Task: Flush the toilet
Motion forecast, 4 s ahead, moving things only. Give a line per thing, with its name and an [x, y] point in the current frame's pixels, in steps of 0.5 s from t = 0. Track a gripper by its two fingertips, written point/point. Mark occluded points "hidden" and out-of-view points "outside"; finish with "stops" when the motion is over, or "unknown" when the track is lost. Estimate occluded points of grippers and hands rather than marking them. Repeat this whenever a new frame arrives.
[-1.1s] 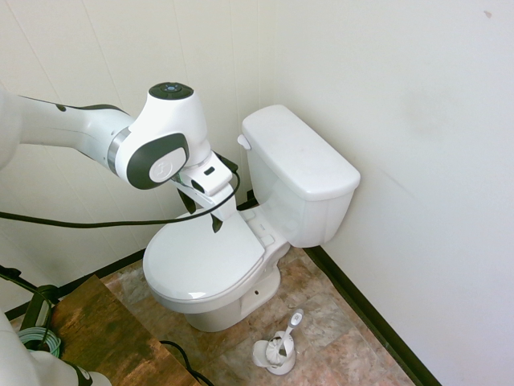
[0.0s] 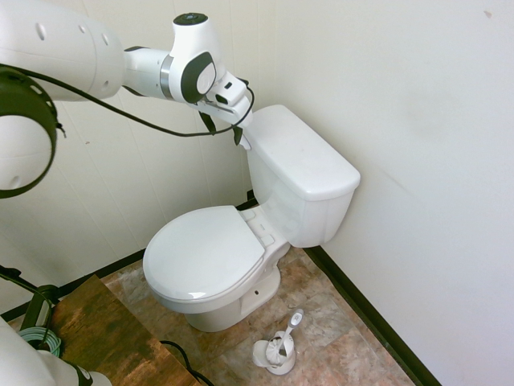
robot gripper: [214, 135]/[237, 146] [219, 130]/[241, 140] [226, 133]/[243, 140] [233, 133]/[242, 137] [239, 137]/[242, 139] [239, 142]/[241, 144] [235, 138]/[238, 140] [227, 124]/[229, 125] [220, 135]/[222, 136]

